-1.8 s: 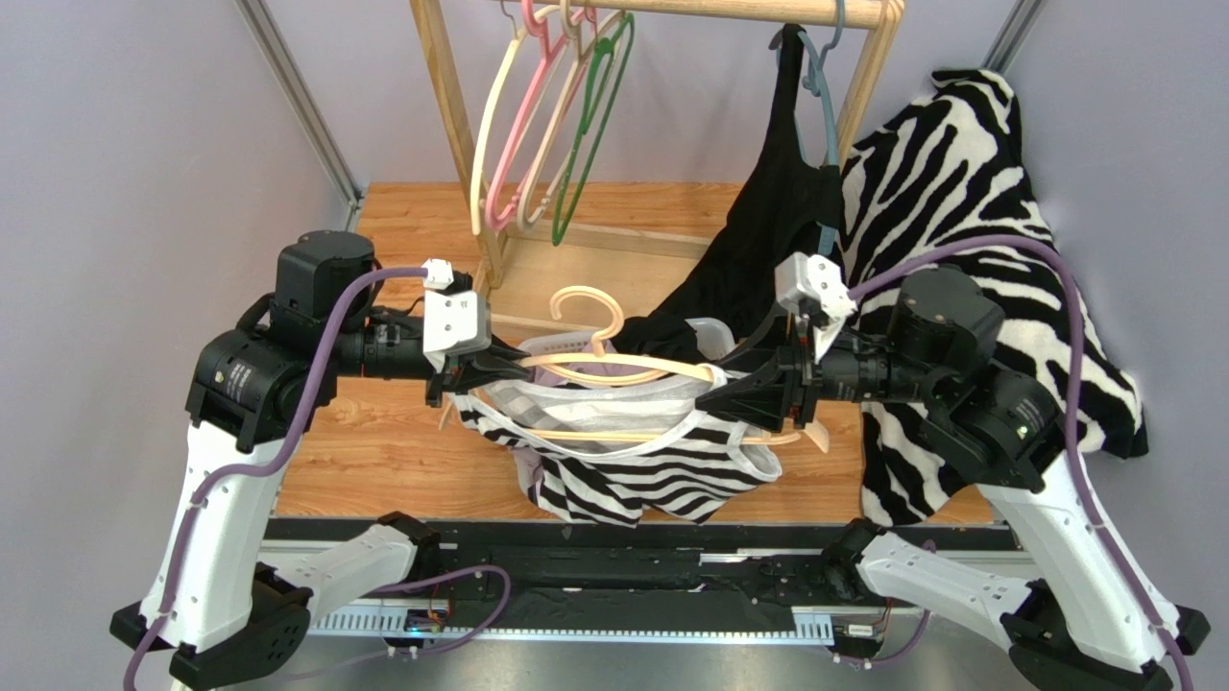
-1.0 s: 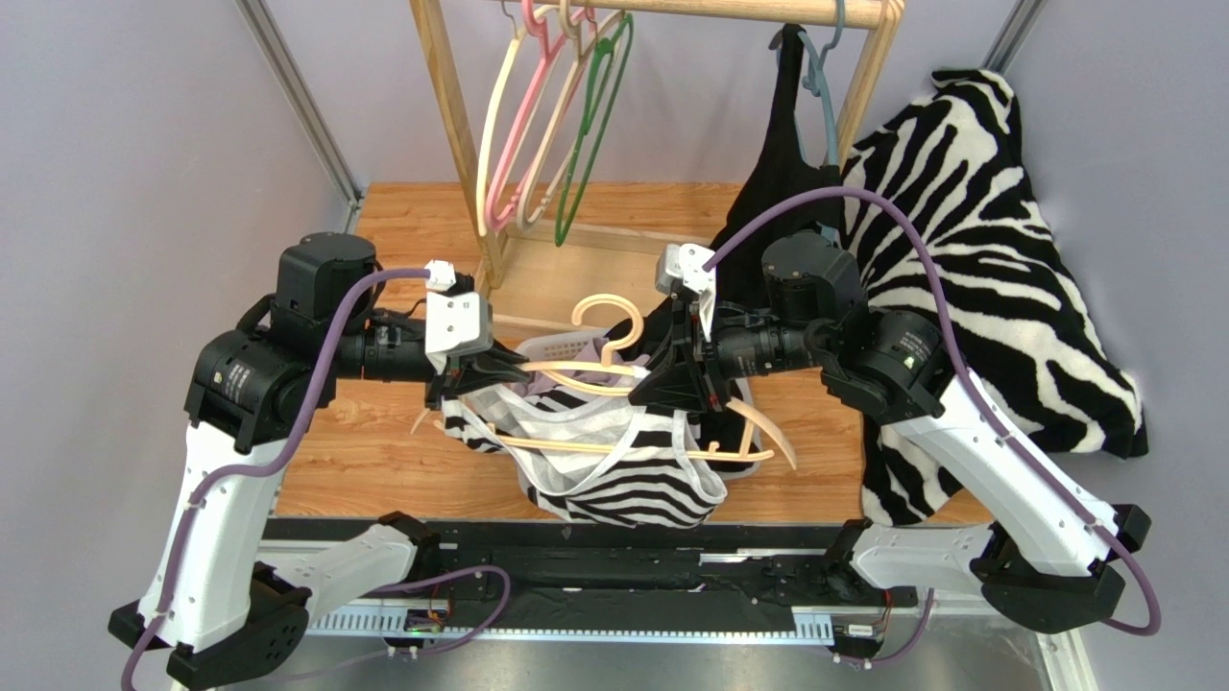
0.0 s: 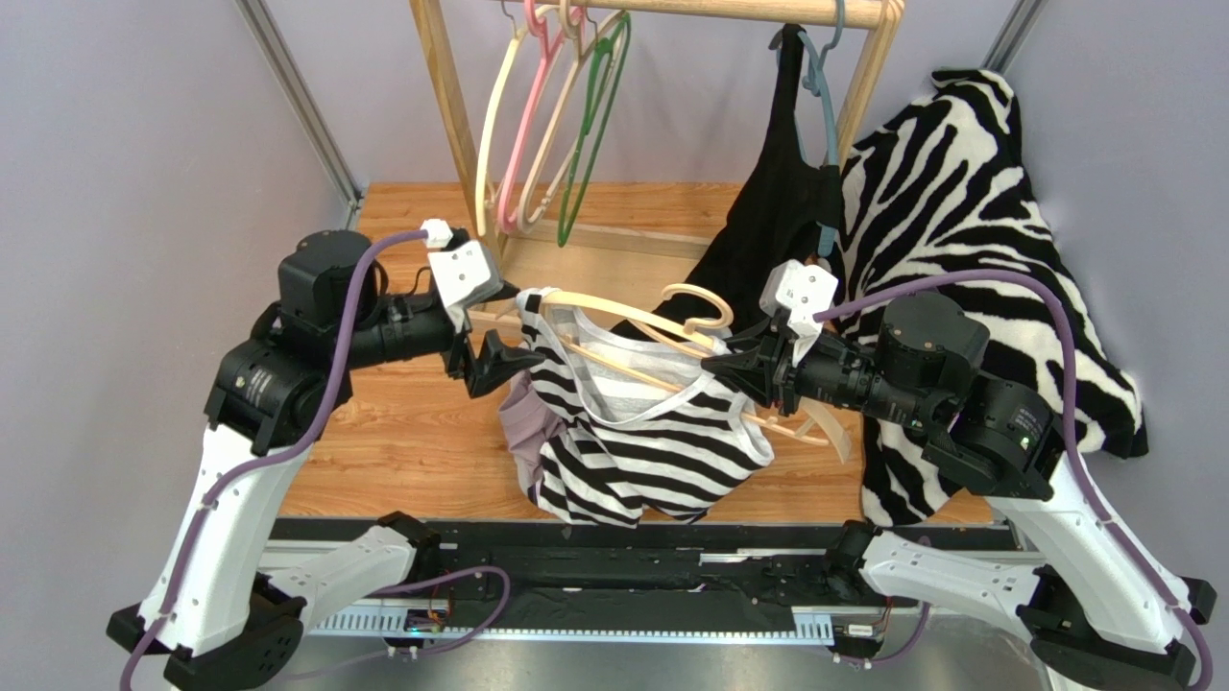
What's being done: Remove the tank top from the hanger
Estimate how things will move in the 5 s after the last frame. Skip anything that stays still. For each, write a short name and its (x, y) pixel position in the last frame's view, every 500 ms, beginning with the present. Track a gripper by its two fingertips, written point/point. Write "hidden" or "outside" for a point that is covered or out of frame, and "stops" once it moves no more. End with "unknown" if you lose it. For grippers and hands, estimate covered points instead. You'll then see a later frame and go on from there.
cream plastic hanger: (659, 361) (673, 362) (688, 367) (725, 369) (733, 362) (694, 342) (657, 380) (637, 383) (628, 373) (617, 363) (603, 351)
black and white striped tank top: (638, 426) (638, 426) (641, 427) (658, 426) (667, 437) (663, 441) (656, 450) (649, 451) (649, 447) stops
robot's left gripper: (520, 293)/(545, 355) (543, 303)/(543, 303) (528, 312)/(528, 312) (509, 306)/(523, 330) (530, 340)/(546, 369) (489, 287)/(516, 363) (522, 315)/(524, 401) (558, 334)/(550, 389) (572, 364)/(569, 376) (550, 351)/(550, 366) (510, 346)/(512, 360)
robot's right gripper: (702, 363)/(706, 356) (712, 366)/(715, 359) (719, 374)/(723, 367) (763, 382)/(767, 375) (773, 380)/(778, 373) (750, 350)/(754, 342) (699, 392)/(700, 383) (671, 392)/(673, 383) (673, 385)/(674, 376) (675, 379)/(678, 365) (707, 367)/(707, 367)

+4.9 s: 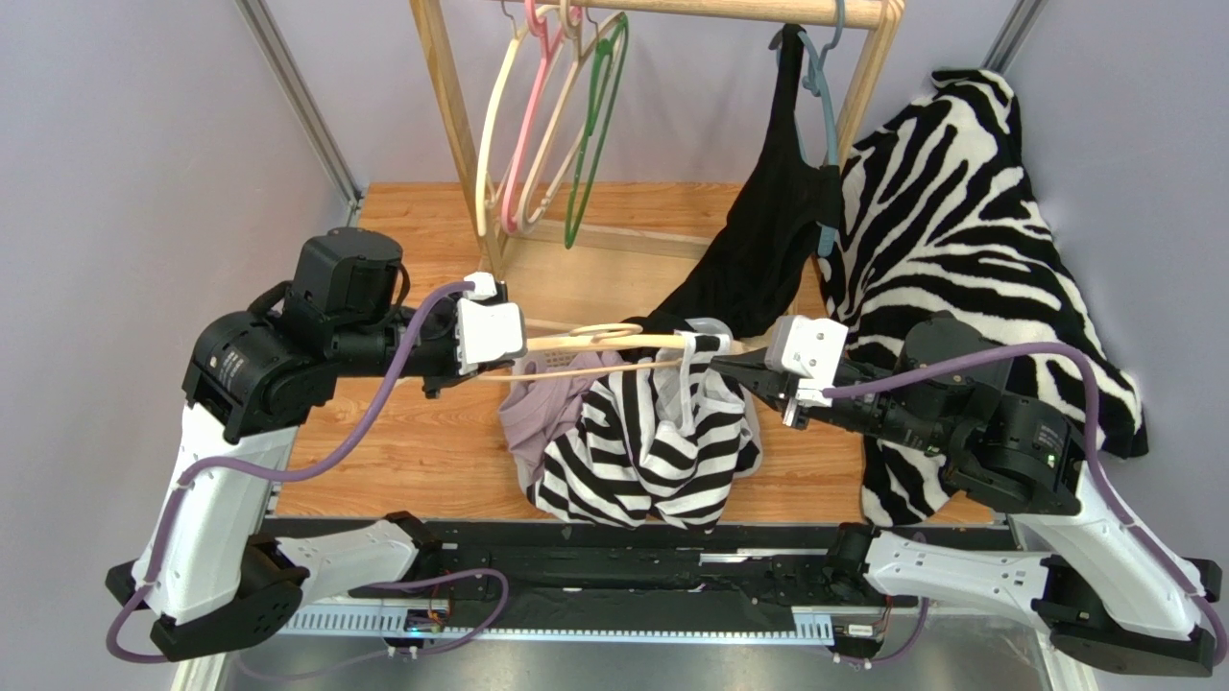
cream plastic hanger: (603, 351) (599, 349) (584, 344) (550, 322) (458, 221) (448, 189) (477, 209) (504, 232) (536, 267) (580, 318) (600, 350)
black and white striped tank top: (647, 440) (643, 440) (651, 424) (652, 414) (640, 434) (622, 441) (609, 447) (615, 451) stops
robot's left gripper: (511, 347)/(513, 361) (506, 346)/(508, 360) (501, 345)/(504, 359) (457, 347)/(463, 360) (336, 266)/(352, 276) (367, 267)/(381, 278) (399, 276)/(411, 288) (425, 288)/(435, 300) (465, 302)/(473, 314) (513, 329)/(515, 343) (510, 348)/(511, 363)
robot's right gripper: (708, 366)/(708, 366) (676, 417)/(697, 363) (688, 353)/(688, 353) (757, 264)/(757, 264) (657, 339)/(657, 339) (630, 426)/(630, 426) (586, 431)/(586, 431) (616, 428)/(638, 423) (647, 333)/(679, 314) (693, 374)/(722, 323) (693, 396)/(716, 341)

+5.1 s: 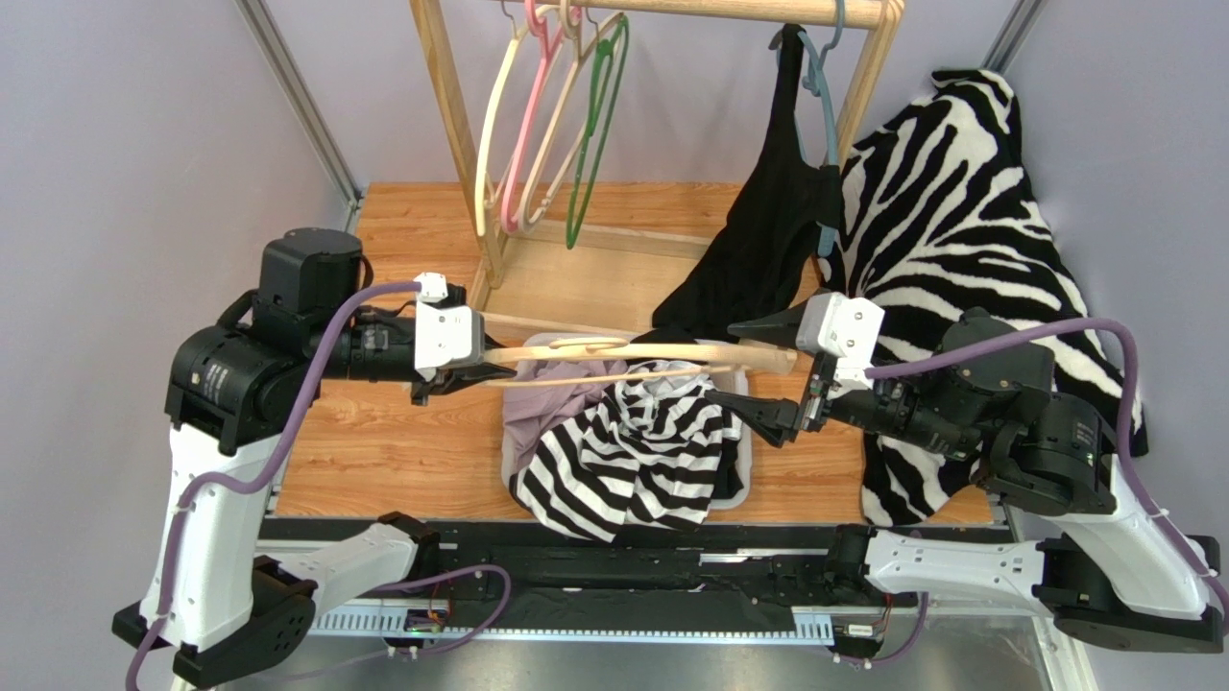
cream plastic hanger: (603, 359) (605, 380) (605, 386) (605, 388) (602, 386) (632, 358) (717, 300) (763, 251) (705, 163) (717, 112) (690, 118)
robot's left gripper: (515, 356)/(516, 371) (529, 371)/(528, 386) (527, 373)/(526, 388) (524, 375)/(523, 390) (523, 372)/(523, 387) (490, 321)/(502, 376) (367, 213)/(430, 265) (374, 238)/(434, 291) (376, 250)/(436, 303) (371, 259)/(432, 312) (372, 270)/(433, 323)
robot's right gripper: (701, 393)/(723, 335) (695, 393)/(715, 342) (710, 407)/(718, 383) (729, 406)/(739, 378) (718, 400)/(721, 391) (753, 392)/(756, 381) (826, 336)/(834, 330) (879, 292)/(888, 288) (753, 217)/(760, 214) (771, 168)/(777, 165) (727, 165)/(732, 162)

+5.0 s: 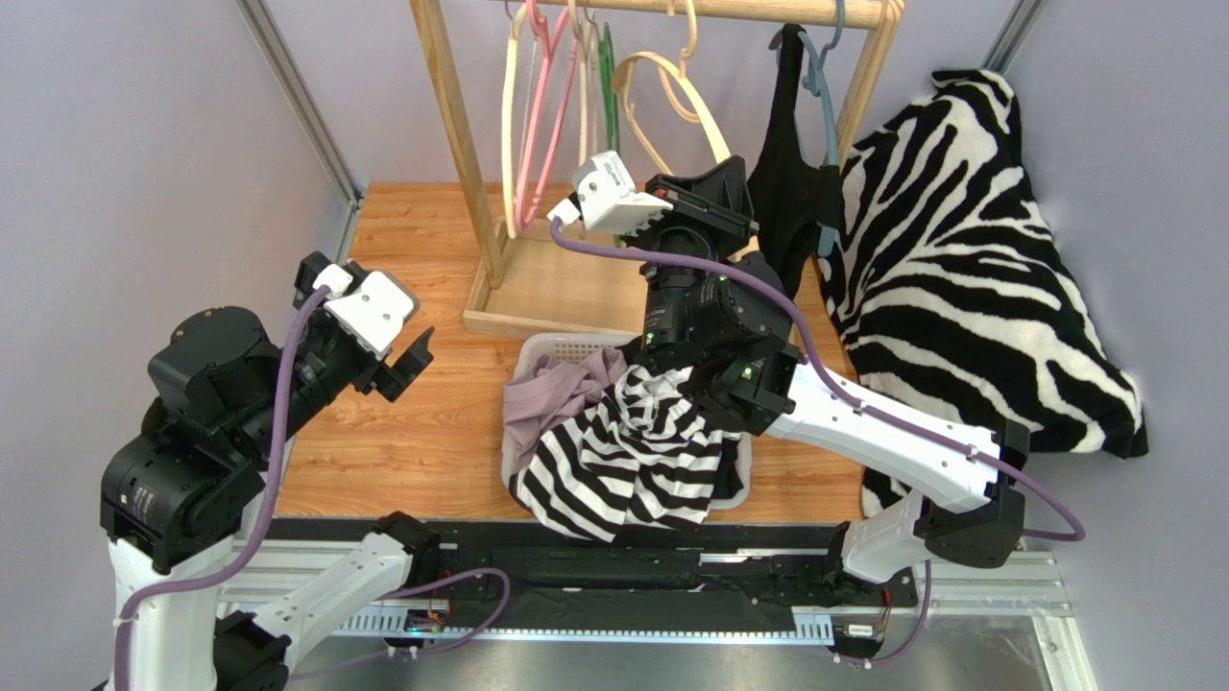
cream plastic hanger: (688, 119) (733, 111) (703, 106) (683, 108) (647, 110) (652, 115) (635, 119) (620, 114) (632, 108) stops
robot's left gripper: (375, 271)/(435, 324) (385, 276)/(442, 329) (390, 281)/(446, 335) (390, 283)/(447, 336) (385, 284)/(443, 337) (386, 284)/(444, 338) (394, 281)/(451, 335) (399, 281)/(455, 336) (410, 276)/(465, 331) stops
robot's right gripper: (729, 170)/(734, 167) (758, 148)/(761, 146) (727, 129)/(730, 126) (707, 135)/(710, 133) (664, 154)/(680, 140) (667, 145)/(707, 126) (872, 134)/(963, 136) (800, 130)/(883, 134) (798, 145)/(854, 151) (792, 155)/(850, 163) (786, 169)/(819, 173)

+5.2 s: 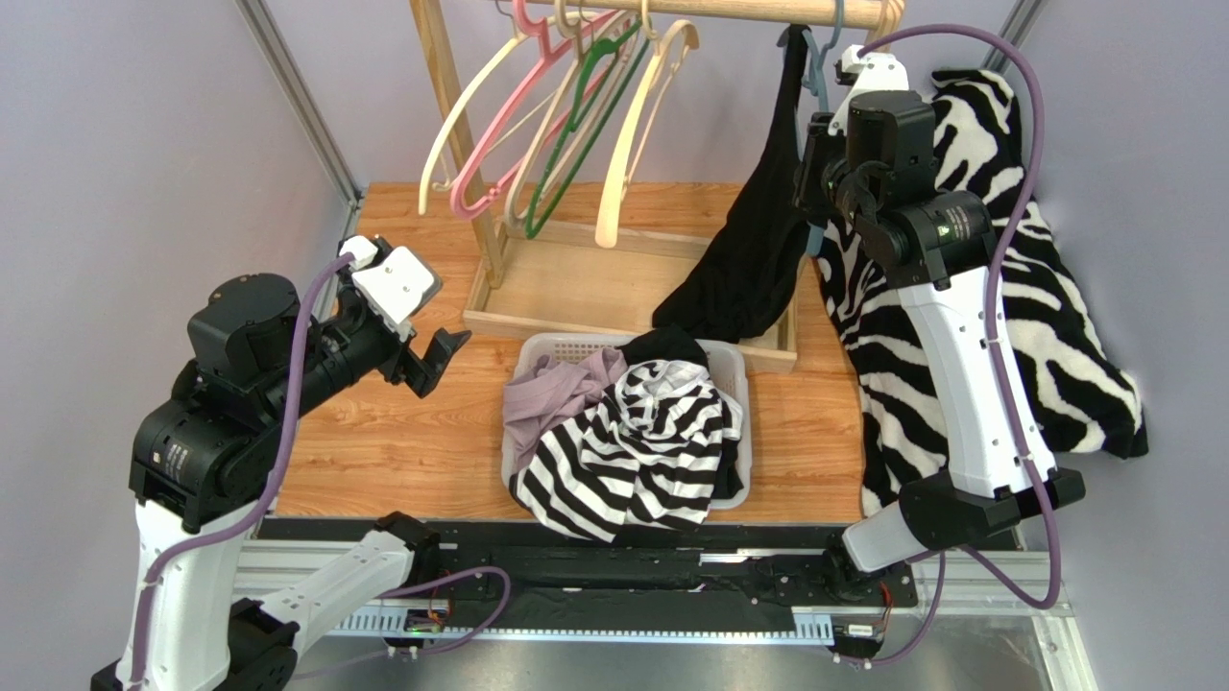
cream plastic hanger: (643, 113) (643, 114) (638, 116) (631, 114) (629, 108) (625, 102) (620, 102) (623, 103) stops
black tank top: (759, 234) (742, 218) (740, 222) (718, 236) (674, 273) (644, 353) (630, 395) (625, 401) (623, 410) (621, 416) (615, 419)
blue plastic hanger: (818, 111) (805, 105) (797, 123) (821, 123) (790, 136) (672, 234) (635, 319) (614, 334) (602, 354) (597, 370) (598, 385)
robot's left gripper: (418, 273)/(472, 328) (416, 276)/(471, 331) (412, 275)/(469, 332) (418, 269)/(475, 326) (421, 274)/(476, 332) (438, 282)/(487, 344) (503, 294)/(540, 345) (474, 285)/(511, 354) (480, 269)/(517, 337) (499, 347)/(501, 382) (502, 359)/(502, 359)
robot's right gripper: (799, 175)/(810, 176) (798, 147)/(804, 147) (800, 202)/(806, 201) (852, 203)/(858, 198) (824, 227)/(828, 220) (735, 325)/(738, 320) (713, 373)/(716, 367) (706, 368)/(709, 363) (688, 391)/(690, 385) (687, 400)/(689, 394) (681, 405)/(686, 386)

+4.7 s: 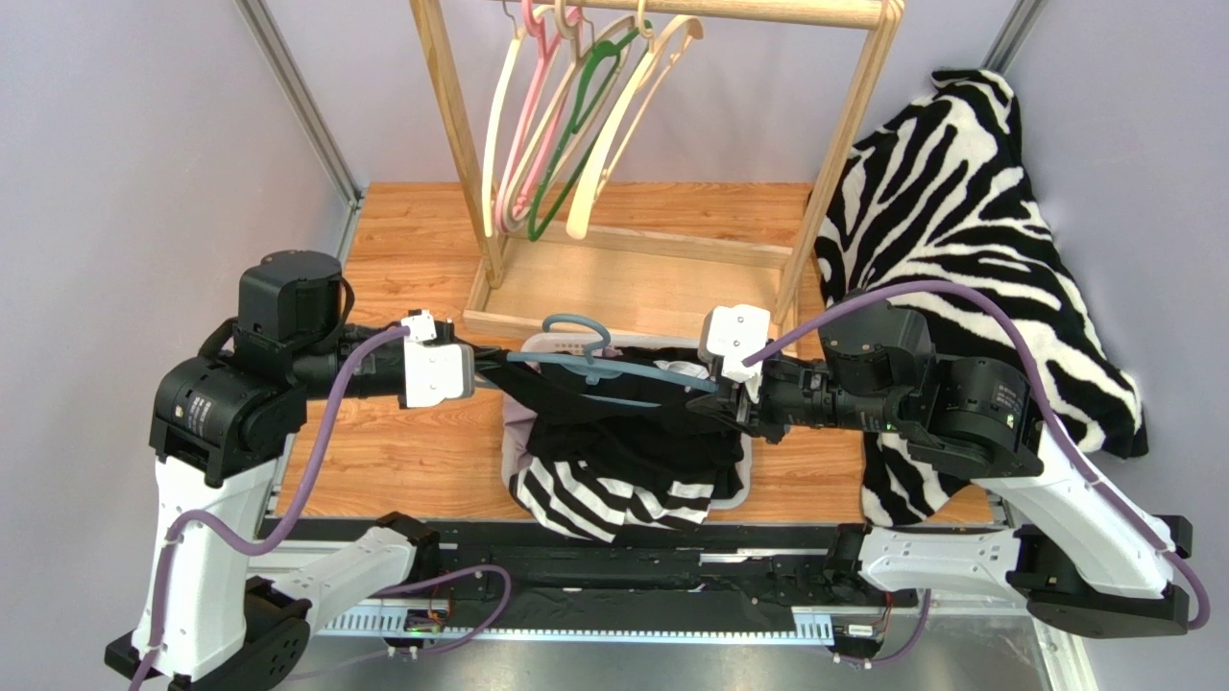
blue plastic hanger: (595, 376) (601, 393) (597, 392) (585, 386) (596, 364) (607, 349) (620, 349) (669, 352) (696, 351) (671, 343) (625, 368)
robot's left gripper: (502, 357)/(502, 357) (505, 358)/(505, 358) (501, 360)/(501, 360) (477, 275)/(505, 345) (478, 297)/(511, 368) (511, 308)/(537, 343) (528, 318)/(528, 318) (475, 269)/(475, 269) (490, 302)/(490, 302) (475, 318)/(516, 368) (471, 298)/(494, 388)
robot's right gripper: (688, 404)/(689, 398) (652, 405)/(660, 374) (628, 390)/(629, 386) (611, 379)/(613, 376) (638, 337)/(641, 333) (640, 338)/(642, 335) (646, 342)/(648, 339) (718, 356)/(721, 352) (755, 359)/(757, 356) (728, 344)/(731, 341) (676, 357)/(678, 354)

